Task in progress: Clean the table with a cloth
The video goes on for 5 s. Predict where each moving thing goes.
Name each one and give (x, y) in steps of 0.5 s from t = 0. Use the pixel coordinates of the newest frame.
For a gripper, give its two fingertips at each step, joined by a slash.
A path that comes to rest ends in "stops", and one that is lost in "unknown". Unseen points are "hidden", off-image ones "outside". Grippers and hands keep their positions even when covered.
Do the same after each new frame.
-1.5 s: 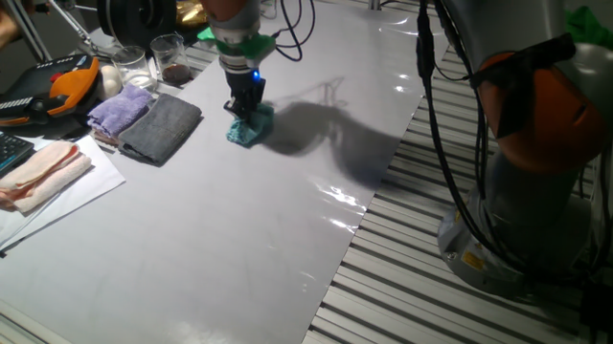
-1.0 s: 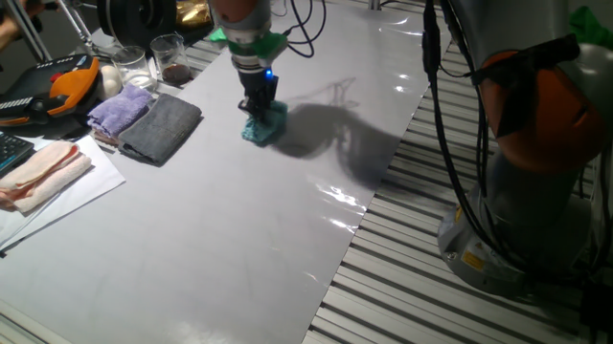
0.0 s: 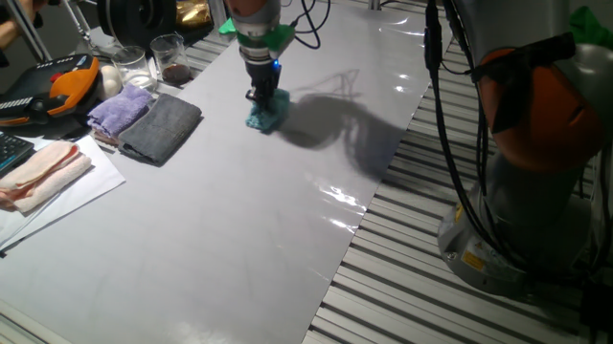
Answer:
teal cloth: (268, 111) (263, 122) (258, 134) (260, 144) (266, 145) (269, 147) stops
gripper: (263, 111)/(266, 107) (252, 119)/(256, 115) (251, 131)/(255, 127) (257, 144)/(261, 140) (264, 144)/(268, 139) (265, 145)/(269, 141) (263, 147)/(269, 141) (257, 148)/(273, 133) (250, 127)/(267, 112) (253, 119)/(261, 112) (256, 115)/(256, 115)

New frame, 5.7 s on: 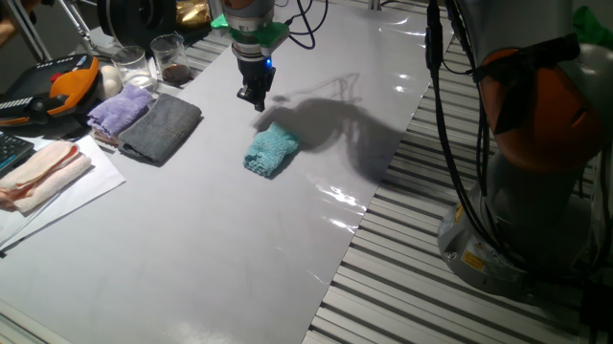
gripper: (258, 109)/(258, 109) (258, 110)/(258, 110) (259, 109)/(259, 109) (258, 109)/(258, 109) (255, 108)/(255, 108) (250, 109)/(250, 109) (249, 117)/(249, 117) (252, 115)/(252, 115) (252, 113)/(252, 113) (250, 107)/(250, 107) (250, 107)/(250, 107)

